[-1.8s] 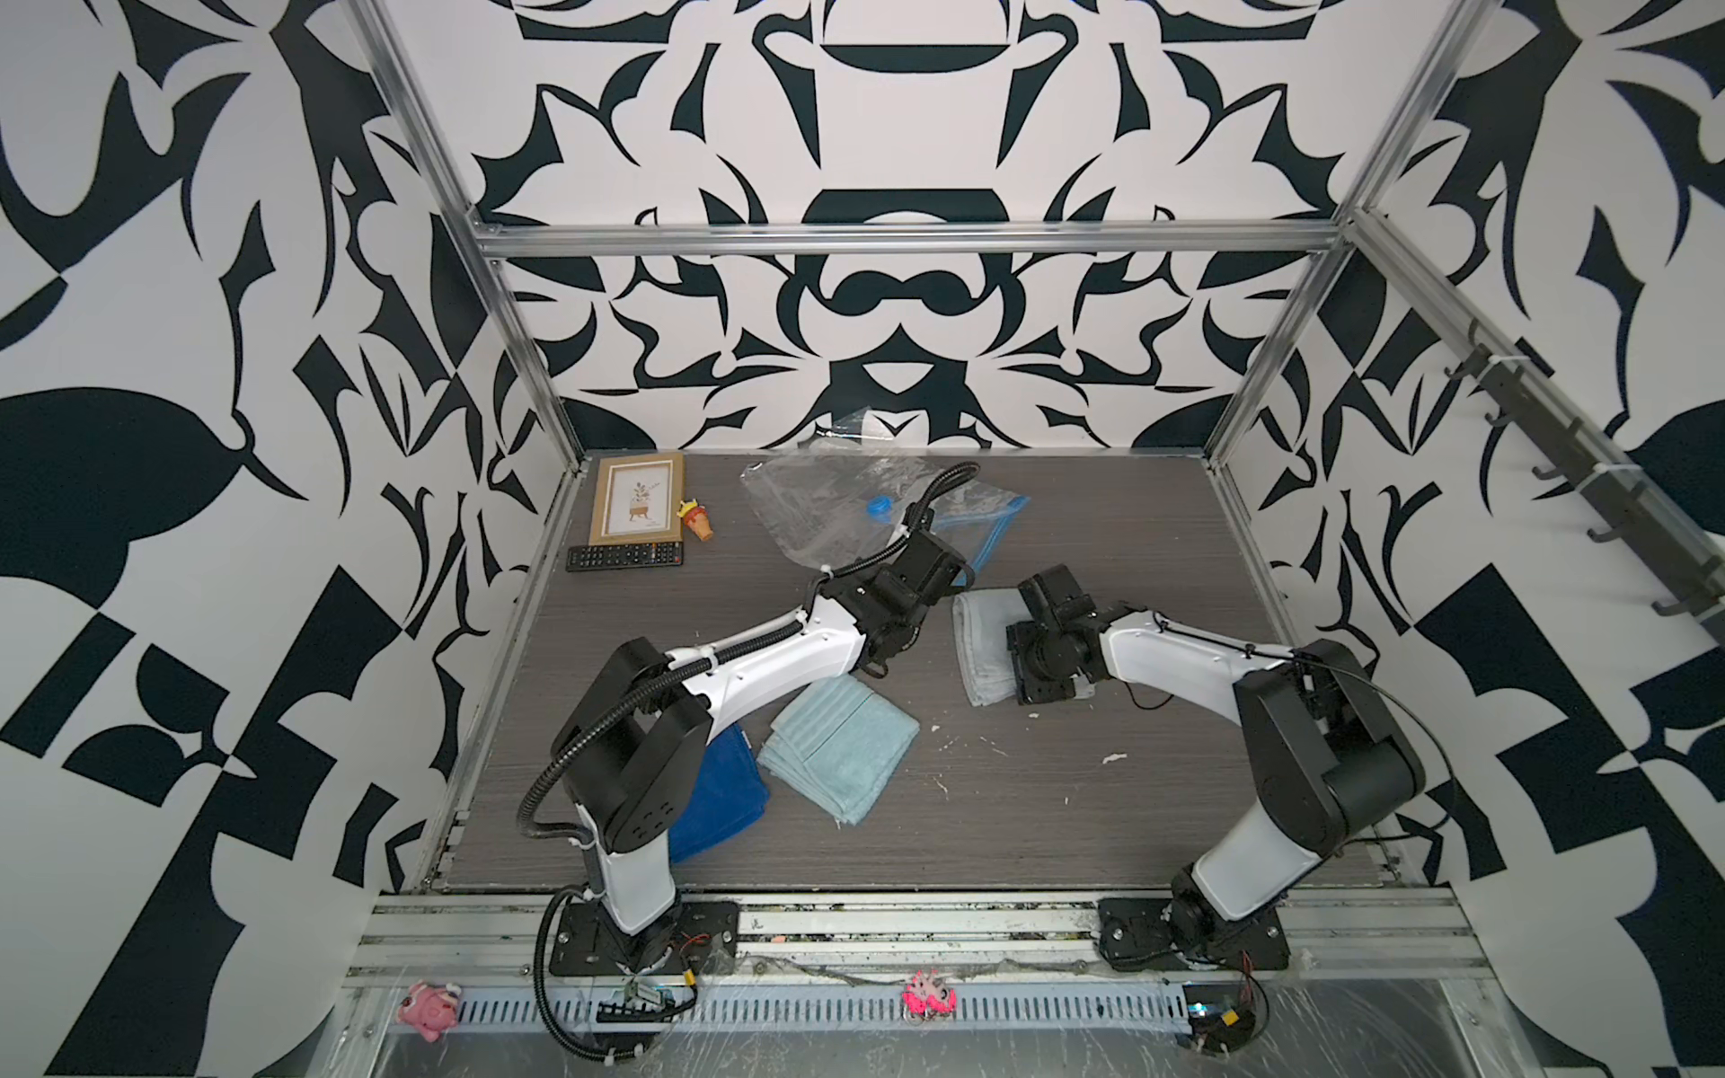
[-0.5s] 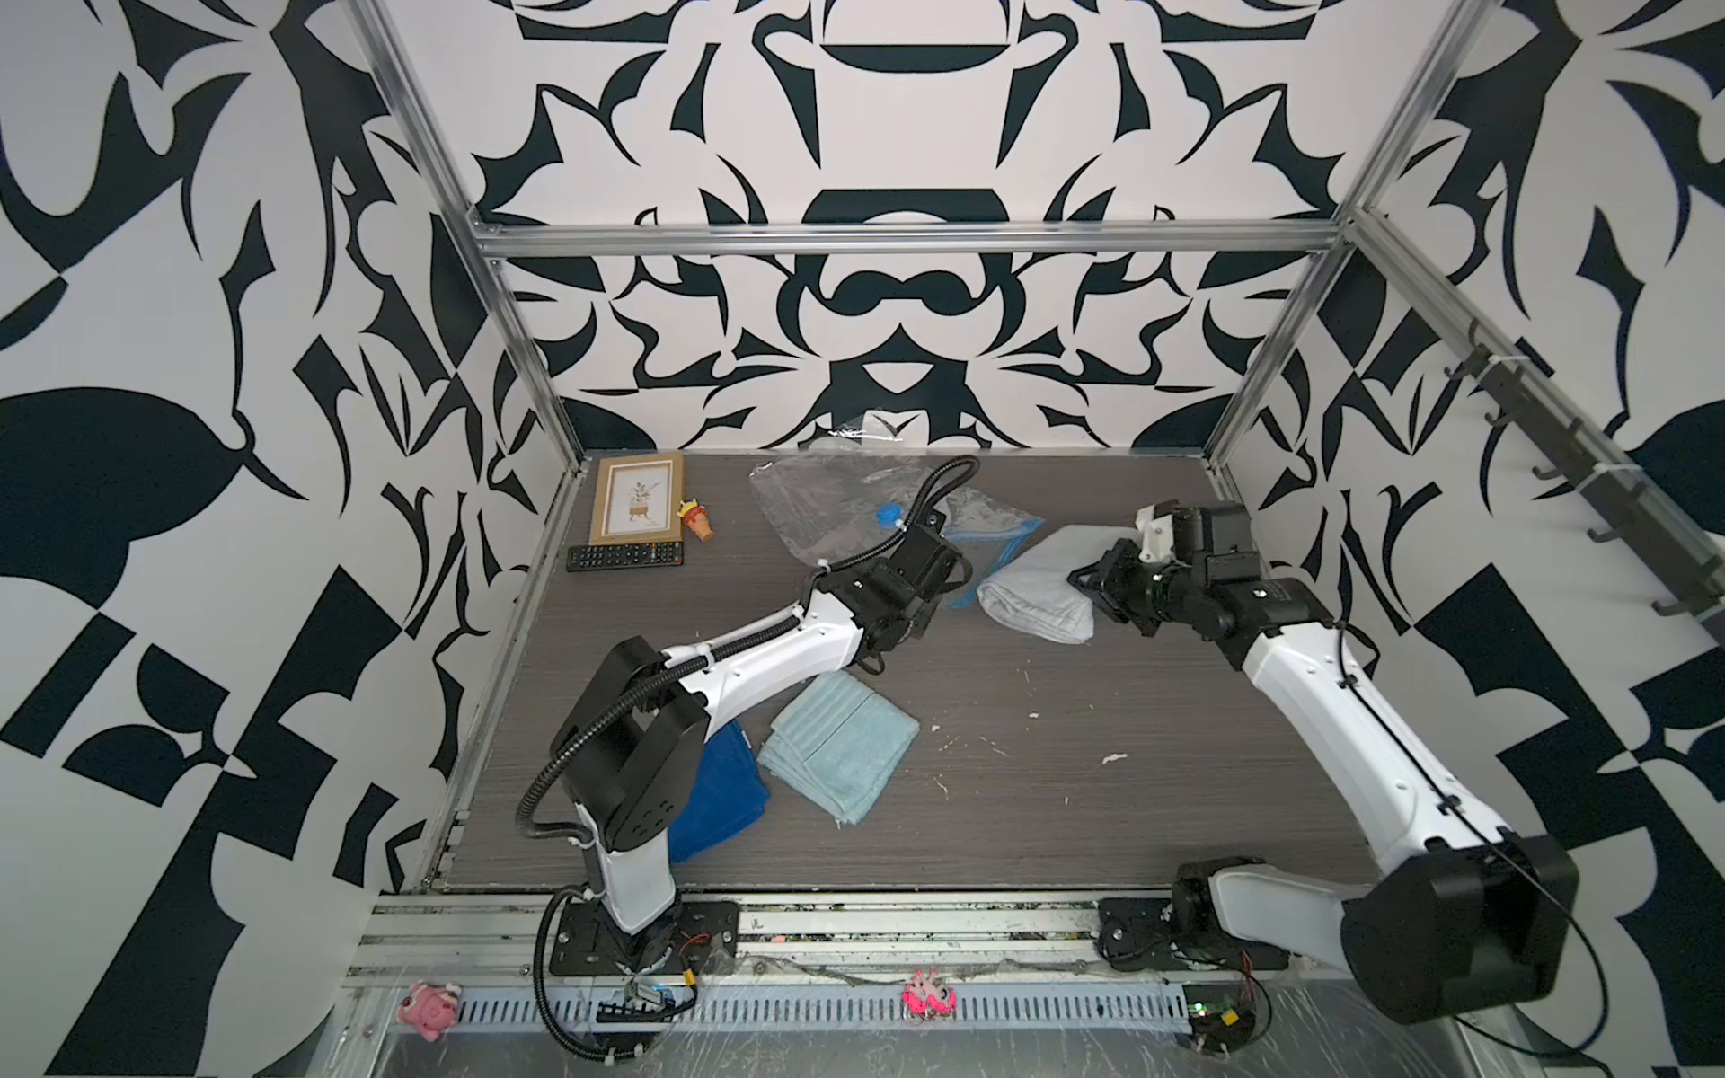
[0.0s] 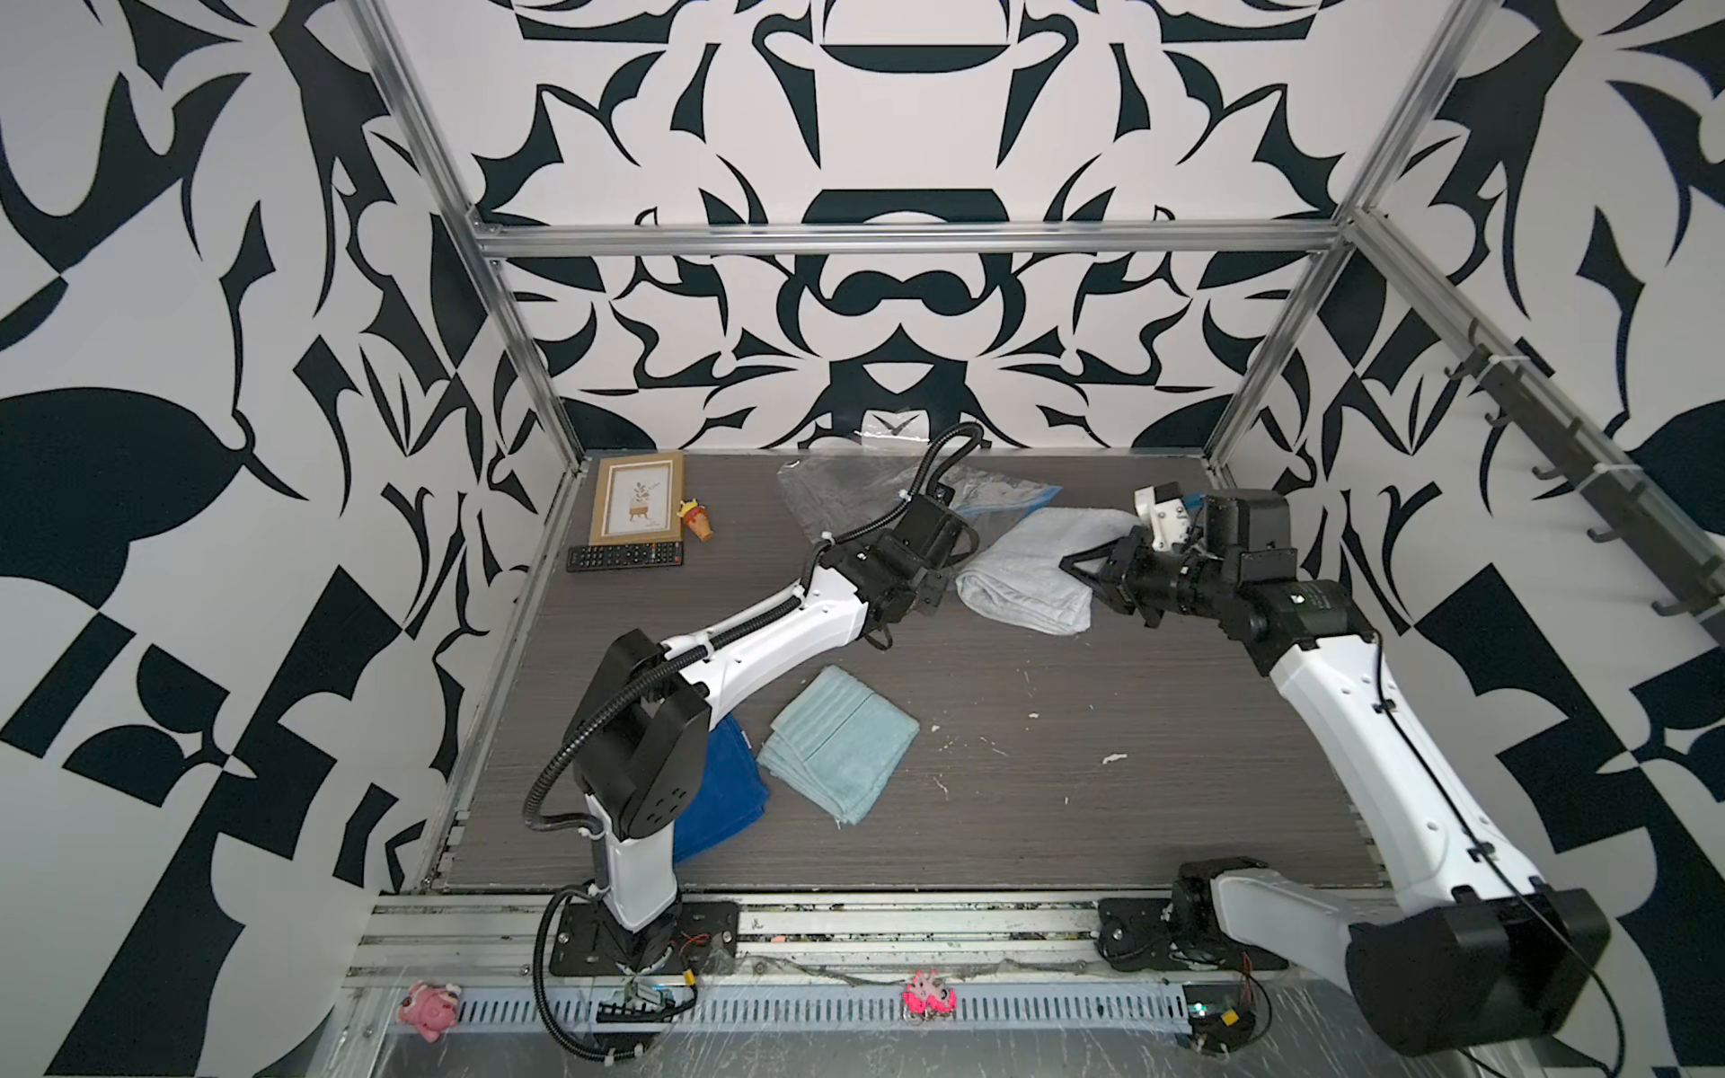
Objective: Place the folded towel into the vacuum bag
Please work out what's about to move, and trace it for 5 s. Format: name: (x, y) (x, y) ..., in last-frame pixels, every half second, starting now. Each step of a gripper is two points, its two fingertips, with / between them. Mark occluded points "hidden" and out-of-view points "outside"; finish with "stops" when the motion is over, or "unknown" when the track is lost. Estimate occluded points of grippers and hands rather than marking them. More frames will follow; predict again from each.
grey folded towel: (1040, 569) (1038, 531) (1025, 541) (1018, 546) (1012, 543) (1005, 536) stops
left gripper: (957, 552)/(957, 552) (935, 547)/(935, 547) (933, 535)/(933, 535) (938, 531)/(938, 531) (950, 531)/(950, 531) (960, 530)/(960, 530) (966, 528)/(966, 528) (968, 526)/(968, 526) (970, 520)/(970, 520) stops
right gripper: (1059, 558)/(1059, 566) (1065, 520)/(1065, 528) (1052, 527)/(1052, 535) (1042, 533)/(1042, 541) (1034, 528)/(1034, 536) (1019, 522)/(1019, 530) (1011, 515)/(1011, 523) (1021, 516)/(1021, 524) (1011, 522)/(1011, 531) (1001, 521)/(1001, 529) (989, 523)/(989, 531)

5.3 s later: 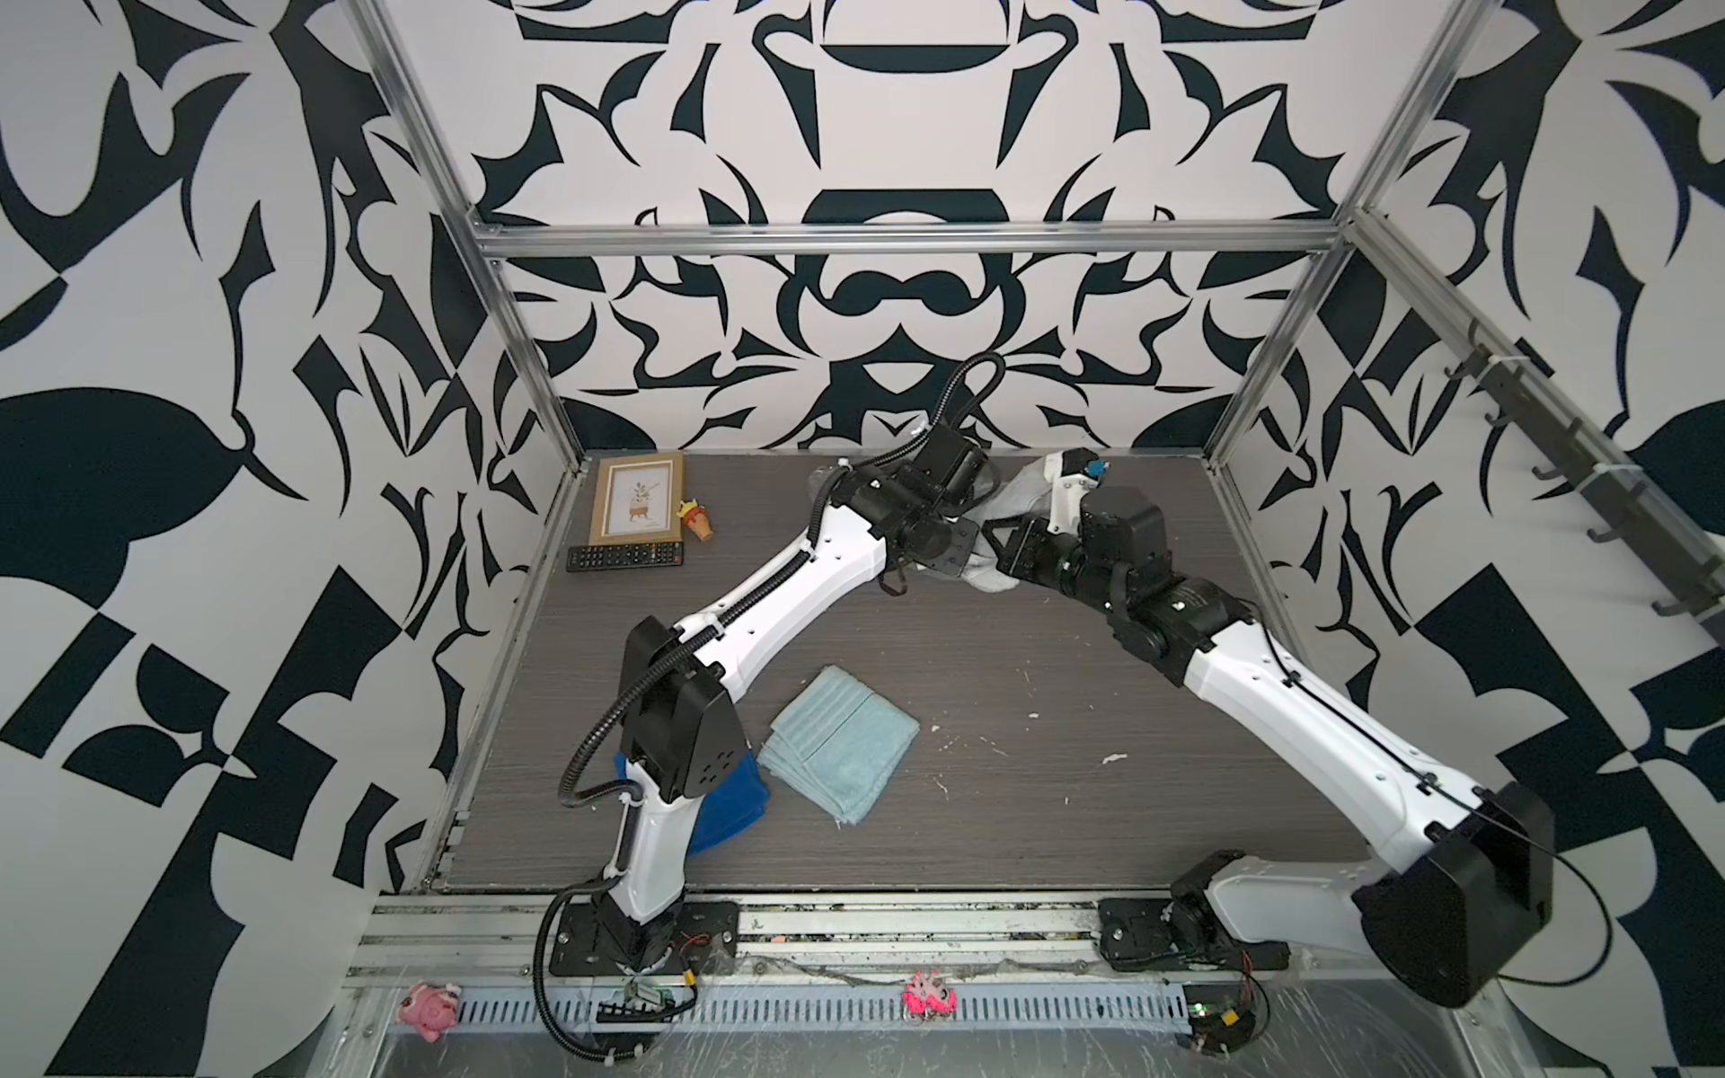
grey folded towel: (1003, 528) (1007, 537) (1006, 545) (1004, 547) (1007, 544) (1011, 536) (1009, 536) (1008, 536) (1016, 541) (985, 546) (970, 546)
right gripper: (981, 526)/(981, 534) (1007, 528)/(1007, 536) (1005, 532)/(1005, 540) (999, 535)/(999, 543) (1007, 534)/(1007, 542) (1003, 519)/(1003, 528) (1004, 513)/(1004, 525) (1005, 507)/(1005, 523) (1103, 474)/(1108, 513) (1074, 517)/(1105, 569) (1058, 538)/(1078, 569)

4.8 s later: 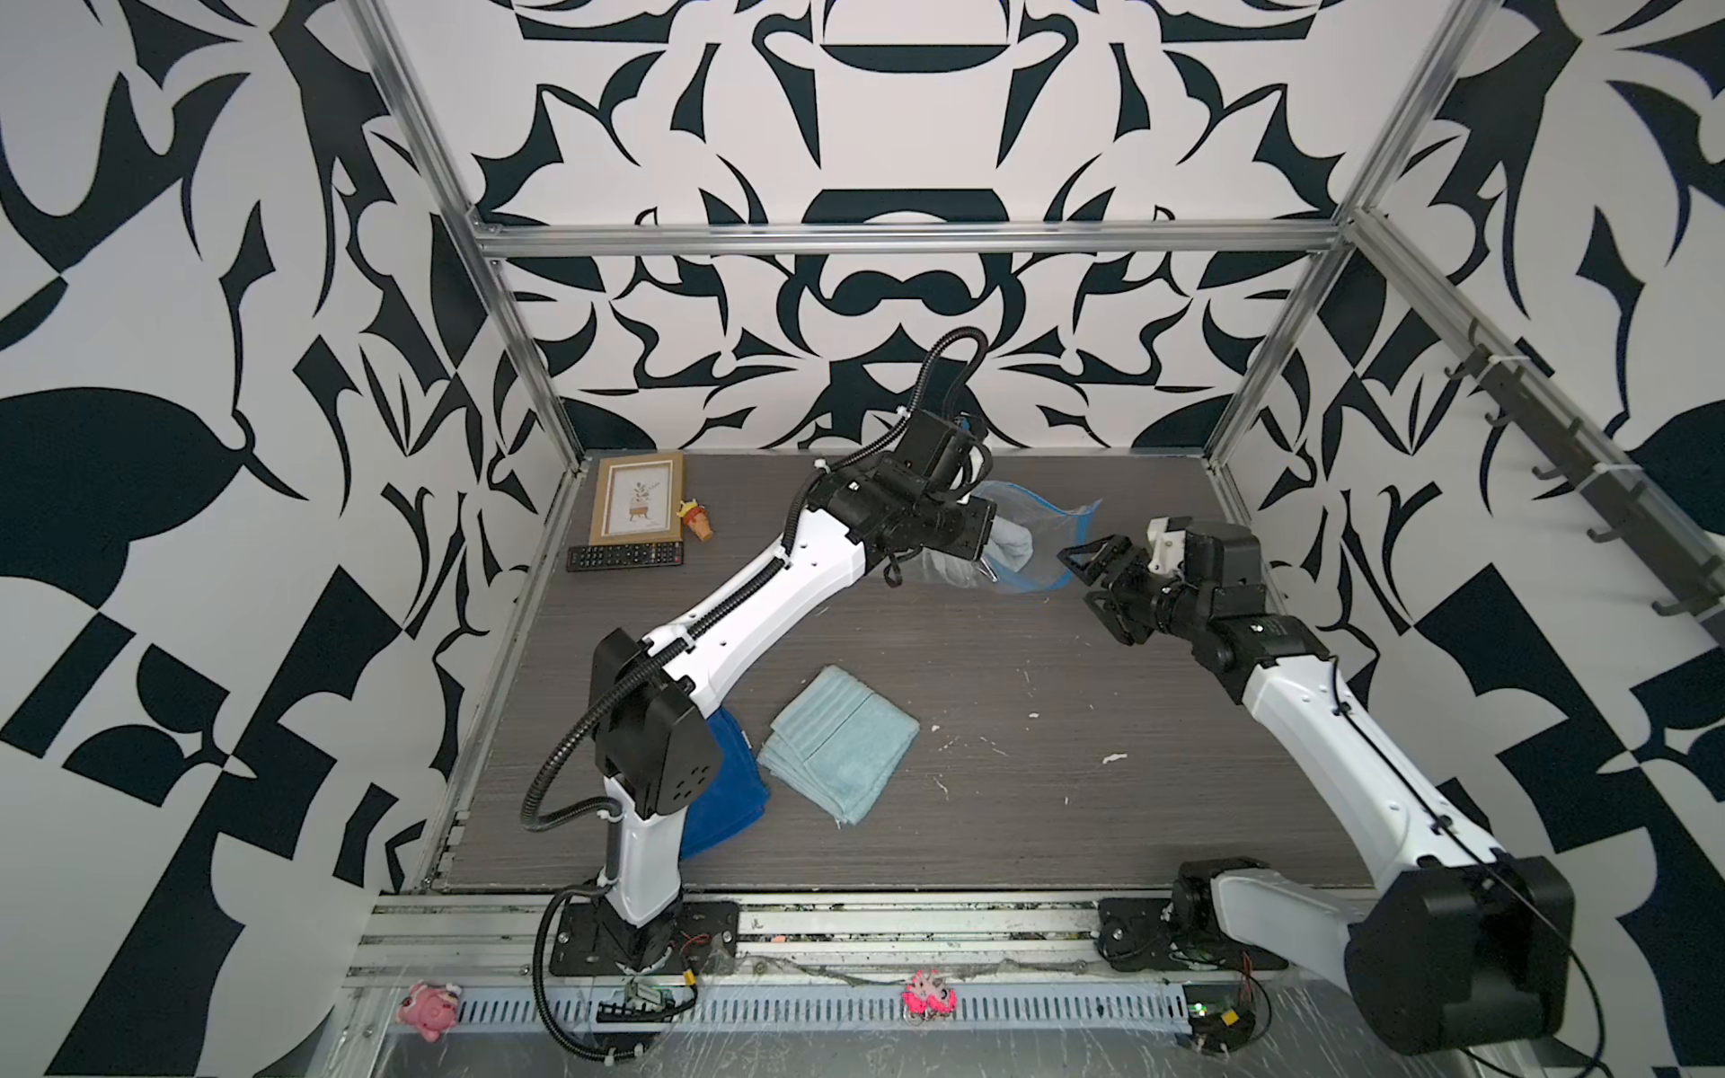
grey folded towel: (976, 550) (960, 539) (946, 472) (953, 506) (908, 510) (889, 495) (883, 489) (884, 482) stops
clear vacuum bag with blue zip: (949, 531) (957, 515) (970, 431) (967, 453) (941, 476) (936, 499) (934, 540) (932, 538) (943, 530) stops
light blue folded towel: (838, 744) (838, 744) (838, 744) (838, 744) (838, 744) (838, 744) (838, 744) (838, 744) (838, 744) (847, 744) (889, 744)
left gripper: (992, 517)/(992, 517) (992, 488)/(992, 488) (970, 407)/(970, 407) (934, 453)/(934, 453) (940, 468)/(940, 468) (928, 529)/(928, 529) (914, 599)/(914, 599) (916, 568)/(916, 568) (922, 538)/(922, 538) (926, 515)/(926, 515) (918, 515)/(918, 515)
right gripper: (1059, 552)/(1089, 596) (1057, 509)/(1057, 517) (1051, 375)/(1051, 383) (1006, 406)/(1006, 414) (1007, 465)/(1007, 473) (1010, 510)/(1011, 519) (1039, 581)/(1048, 604) (1025, 596)/(1044, 646) (927, 649)/(946, 711) (858, 693)/(878, 762) (904, 697)/(930, 760)

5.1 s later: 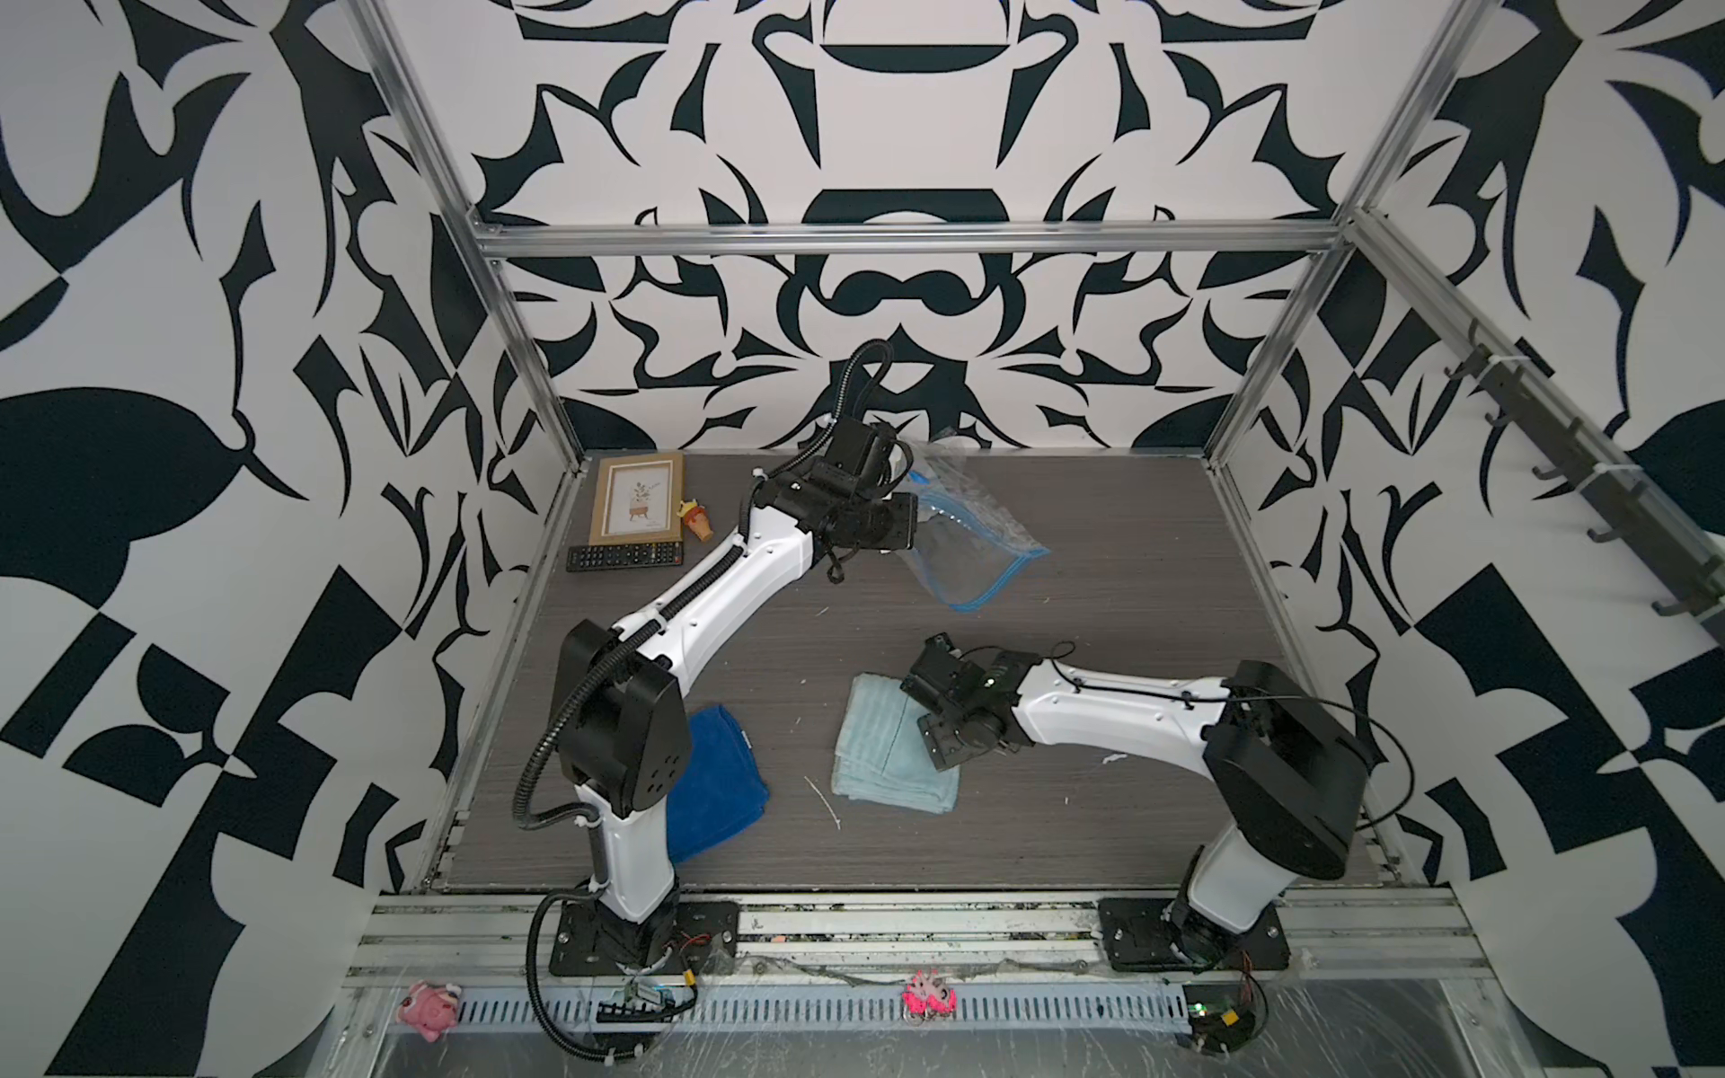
light blue folded towel: (898, 744) (938, 733) (978, 723) (1010, 713) (1005, 708) (1000, 704) (996, 697) (1018, 693) (1075, 671) (1033, 633) (1027, 619)
left gripper: (916, 515)/(916, 515) (929, 543)/(929, 543) (941, 571)/(941, 571) (952, 592)/(952, 592) (956, 585)/(956, 585) (960, 578)/(960, 578) (962, 574)/(962, 574) (959, 573)/(959, 573) (957, 565)/(957, 565) (964, 551)/(964, 551) (968, 553)/(968, 553)
right gripper: (914, 698)/(941, 760) (964, 707)/(1000, 774) (1014, 715)/(1060, 789) (1052, 721)/(1103, 797) (1041, 716)/(1081, 782) (1031, 712)/(1059, 767) (1024, 703)/(1045, 747) (1044, 694)/(1051, 708) (1088, 654)/(1091, 662) (1055, 614)/(1056, 623) (1056, 594)/(1056, 602)

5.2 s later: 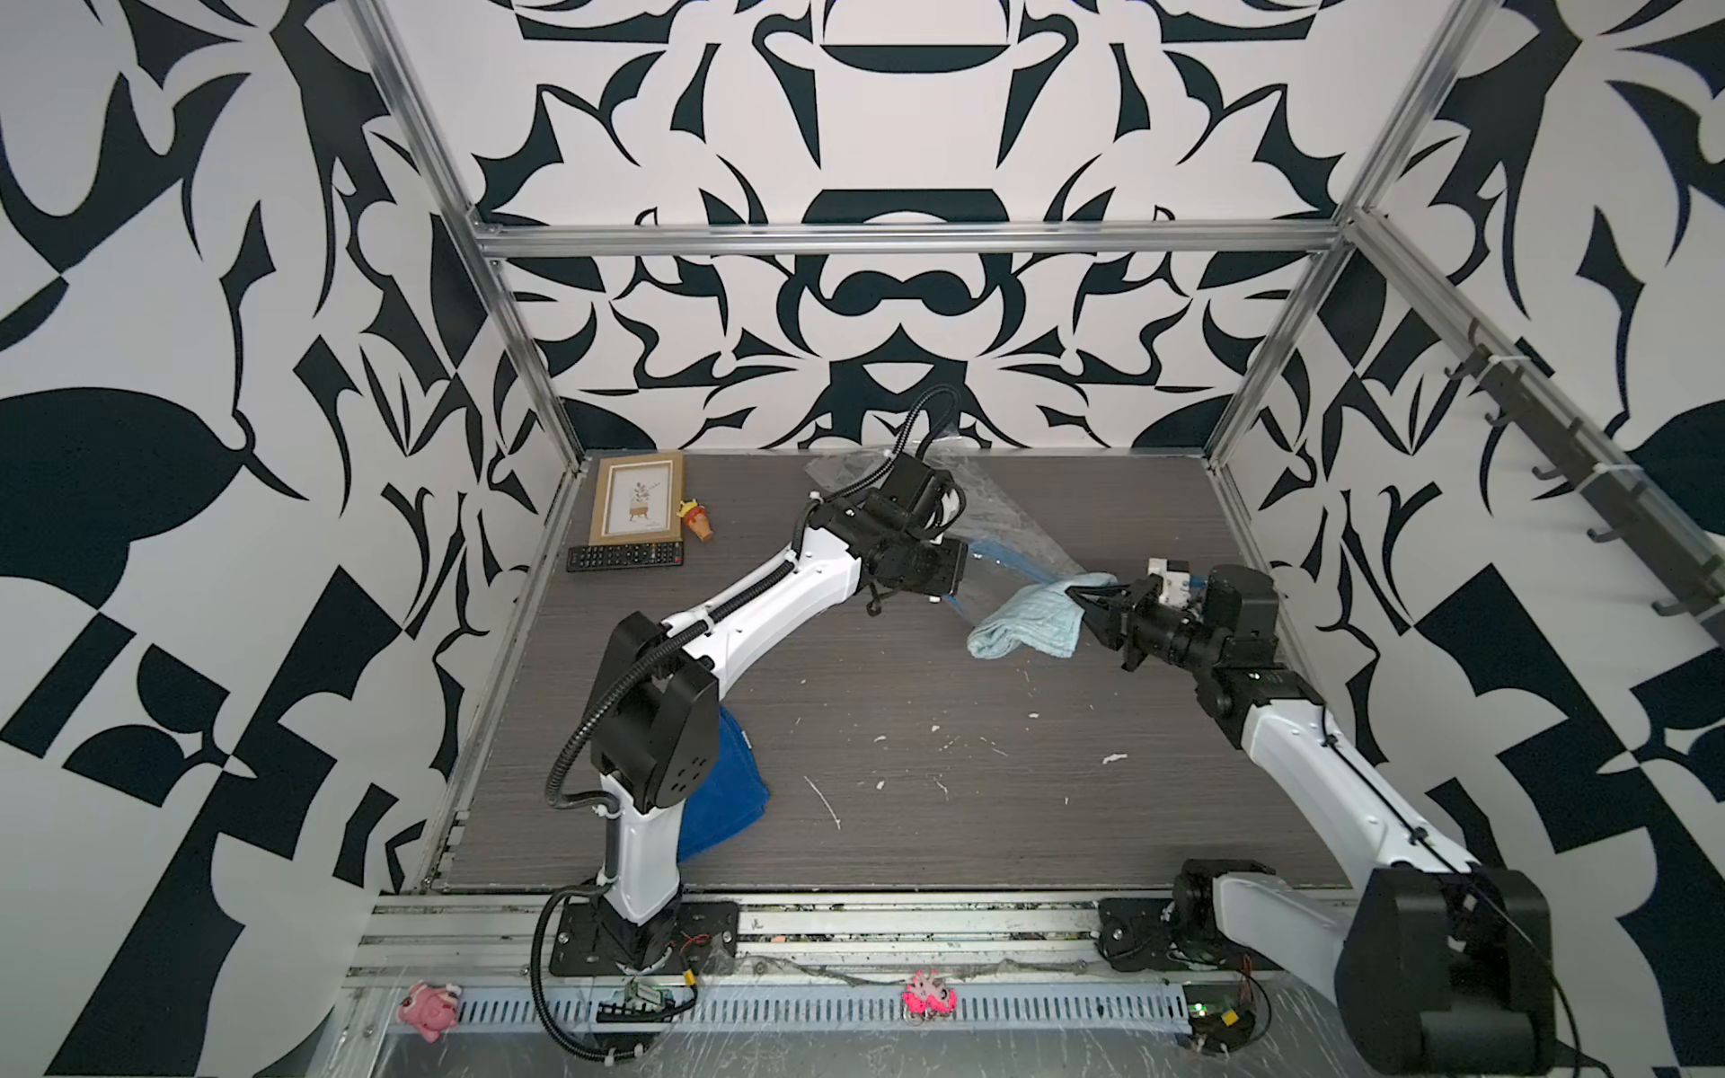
light blue folded towel: (1038, 617) (1042, 579) (1035, 571) (1023, 588) (1019, 597) (999, 600) (994, 596) (993, 589) (991, 580) (985, 552) (969, 507)
left gripper: (970, 555)/(970, 555) (982, 563)/(982, 563) (991, 562)/(991, 562) (996, 558)/(996, 558) (999, 560)/(999, 560) (998, 561)/(998, 561) (990, 562)/(990, 562) (981, 565)/(981, 565) (975, 560)/(975, 560) (963, 534)/(963, 534) (925, 486)/(925, 486)
right gripper: (1067, 588)/(1067, 596) (1075, 545)/(1075, 553) (1061, 540)/(1061, 548) (1040, 565)/(1040, 573) (1031, 576)/(1031, 584) (1004, 575)/(1004, 583) (1022, 576)/(1029, 592) (1054, 578)/(1068, 604) (1073, 571)/(1087, 596) (1075, 531)/(1079, 539) (1067, 475)/(1069, 484)

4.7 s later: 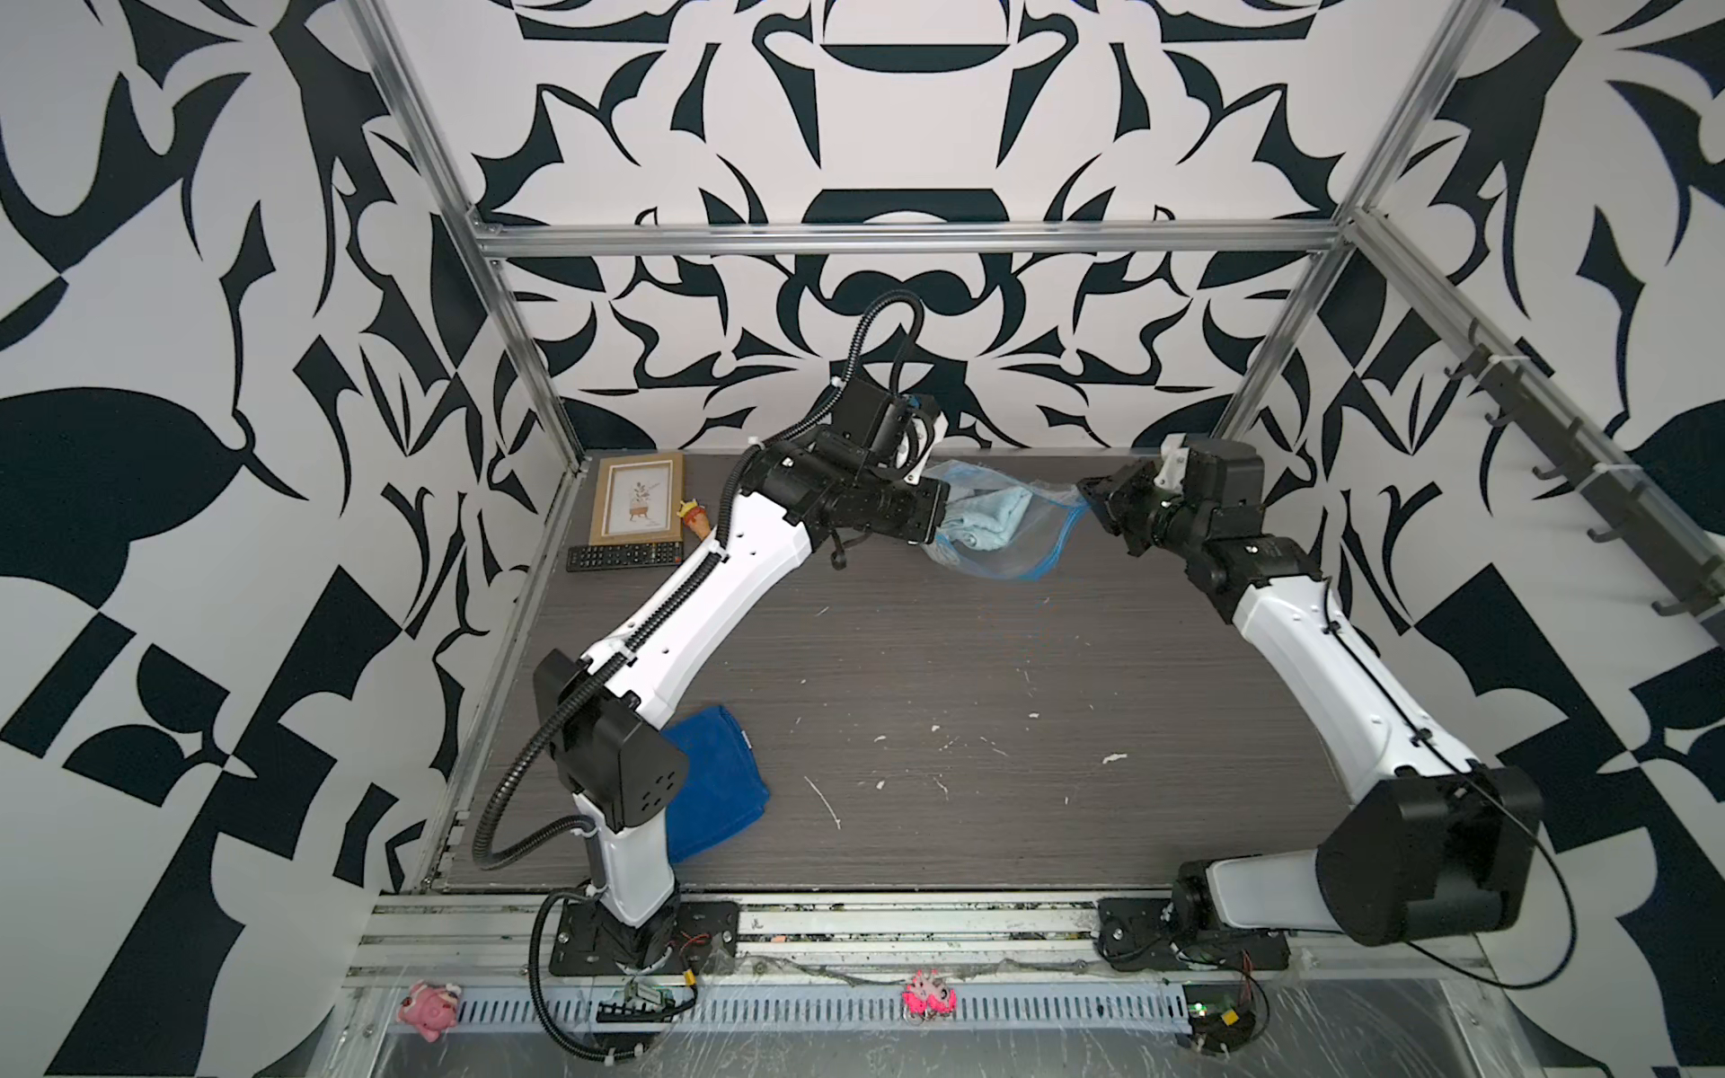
grey folded towel: (892, 488) (915, 494) (926, 499) (929, 504) (933, 509) (942, 485) stops
clear vacuum bag with blue zip: (957, 507) (961, 497) (963, 514) (964, 550) (965, 585) (985, 542) (987, 534) (981, 532) stops
light blue folded towel: (976, 512) (964, 504) (962, 524) (966, 563) (970, 601) (995, 561) (991, 552) (982, 554) (973, 555) stops
dark blue folded towel: (693, 784) (693, 784) (693, 784) (693, 784) (693, 784) (693, 784) (693, 784) (693, 784) (693, 784) (771, 752) (887, 717)
left gripper: (943, 507)/(943, 507) (913, 472)/(913, 472) (906, 511)/(906, 511) (915, 599)/(915, 599) (924, 687)/(924, 687) (958, 593)/(958, 593) (948, 568)/(948, 568) (931, 564)/(931, 564) (916, 561)/(916, 561) stops
right gripper: (1078, 482)/(1081, 490) (1059, 471)/(1062, 479) (1061, 490)/(1066, 503) (1076, 529)/(1085, 551) (1092, 569)/(1105, 598) (968, 652)/(1013, 695) (827, 776)/(852, 820) (757, 810)/(777, 844) (706, 819)/(728, 841) (784, 776)/(792, 790) (881, 733)/(889, 749)

